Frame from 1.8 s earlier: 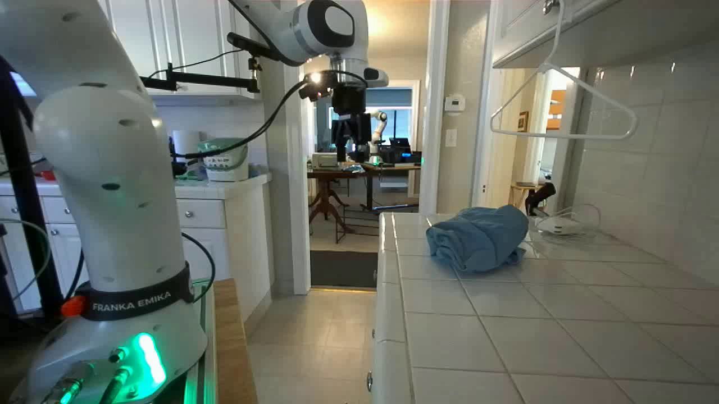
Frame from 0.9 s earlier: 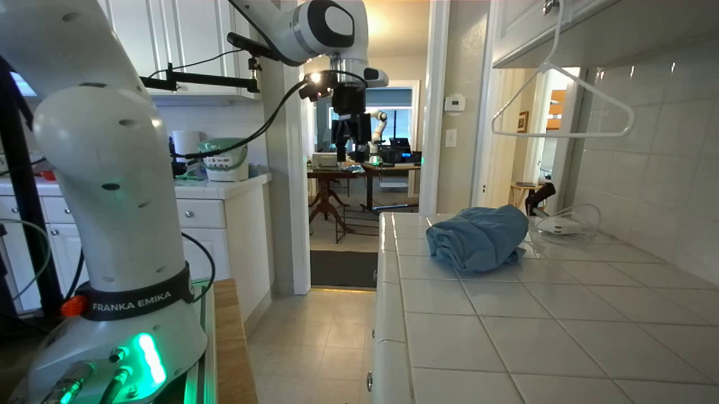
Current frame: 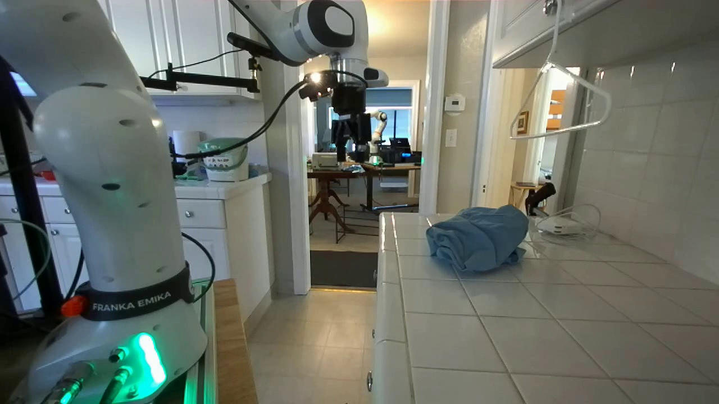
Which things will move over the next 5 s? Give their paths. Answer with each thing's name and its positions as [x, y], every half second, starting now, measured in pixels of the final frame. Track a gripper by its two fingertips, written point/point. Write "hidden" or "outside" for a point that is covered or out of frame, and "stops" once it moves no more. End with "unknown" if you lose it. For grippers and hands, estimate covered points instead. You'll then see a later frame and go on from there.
gripper: [360, 162]/[344, 162] [380, 164]/[366, 166] [411, 180]/[405, 183] [439, 197]/[438, 196] [446, 207]/[447, 205] [456, 215]/[458, 209] [463, 238]/[467, 231] [479, 233]/[480, 230] [485, 207]/[485, 207] [473, 207]/[475, 205] [470, 207]/[474, 203]

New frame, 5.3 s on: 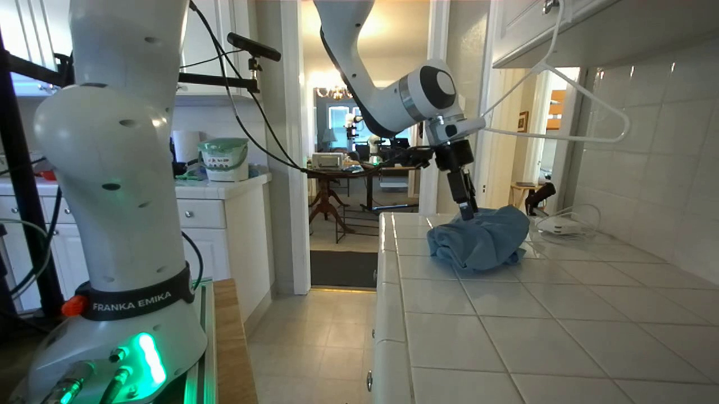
blue cloth: [479, 238] [480, 239] [480, 237] [481, 234] [478, 223] [469, 218] [463, 225] [459, 237] [458, 267] [462, 292] [465, 298]
gripper: [469, 218]/[474, 212] [473, 236]/[476, 231] [474, 236]/[474, 236] [478, 213]/[478, 213] [470, 180]/[470, 180] [457, 161]/[457, 161] [455, 170]/[455, 170] [462, 193]/[463, 193] [468, 241]/[469, 241] [474, 295]/[475, 295] [491, 294]/[520, 297]

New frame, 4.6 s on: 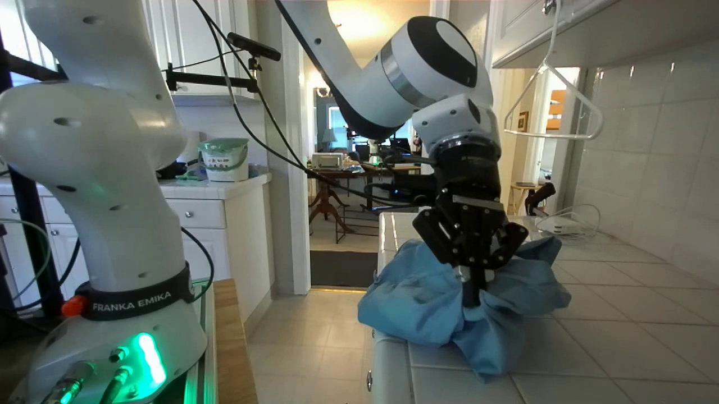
blue cloth: [463, 297] [465, 298] [466, 299] [466, 299] [466, 299] [466, 299] [466, 299] [474, 293] [484, 277] [482, 260] [492, 240]
gripper: [479, 304]/[481, 304] [492, 271]/[529, 276] [471, 188]/[516, 193] [475, 201]/[510, 198] [491, 231]/[518, 217] [492, 248]/[510, 236] [500, 248]/[505, 245] [507, 235]/[507, 235] [518, 172]/[519, 172] [496, 140]/[496, 139] [509, 98]/[509, 97]

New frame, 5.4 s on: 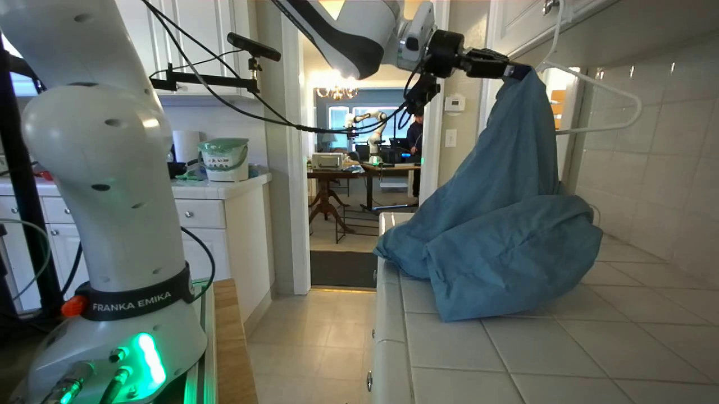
blue cloth: [503, 224] [516, 222] [528, 227] [535, 229] [540, 231] [537, 236] stops
gripper: [527, 72]/[528, 72] [547, 77]/[546, 77] [562, 86]/[562, 86] [571, 92]/[571, 92] [581, 98]/[580, 98] [580, 120]/[579, 120] [579, 129]/[577, 129] [586, 122]/[569, 124] [577, 108]/[553, 112] [563, 108]/[541, 111] [533, 113]/[516, 114]

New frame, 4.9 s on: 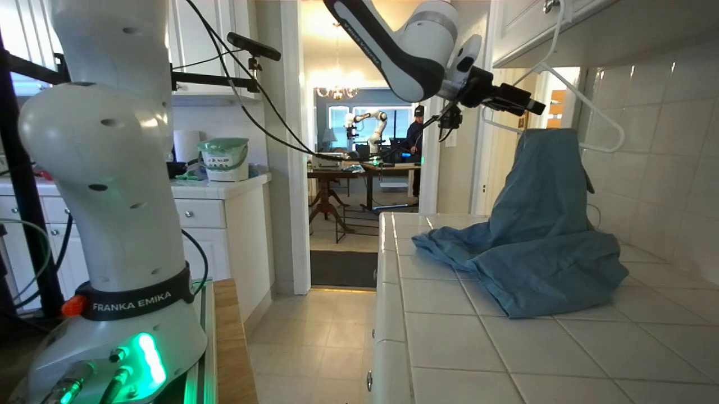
blue cloth: [534, 240] [534, 240] [534, 240] [534, 240] [534, 240] [534, 240] [536, 240] [537, 236] [532, 220] [525, 197] [529, 185]
gripper: [540, 110]/[522, 112] [519, 114]/[508, 119] [505, 136]/[494, 143] [504, 163]/[492, 167] [510, 190]/[498, 189] [516, 209]/[506, 205] [525, 208]/[520, 207] [529, 196]/[529, 196] [523, 154]/[523, 154] [523, 123]/[522, 123] [529, 98]/[528, 98]

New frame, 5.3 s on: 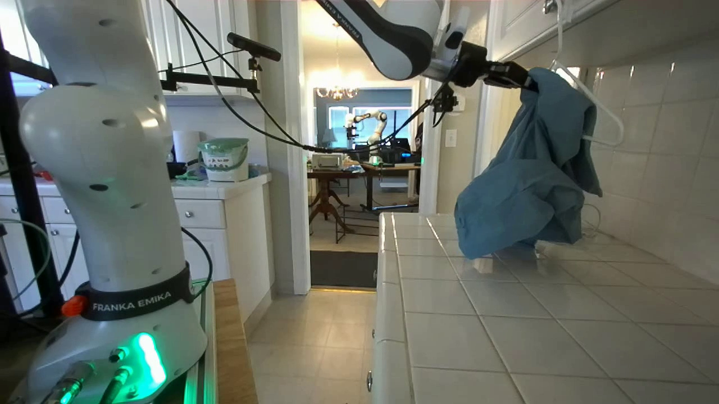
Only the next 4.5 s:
blue cloth: [531, 177] [542, 181] [549, 189] [545, 199] [539, 202] [552, 199] [557, 200] [549, 204] [538, 209] [529, 213]
gripper: [539, 86]/[538, 87] [555, 82]/[554, 82] [569, 102]/[568, 102] [570, 127]/[569, 127] [565, 131]/[562, 131] [588, 113]/[565, 120] [589, 119]/[556, 128] [582, 114]/[556, 126] [540, 101]/[528, 117] [522, 99]/[514, 115]

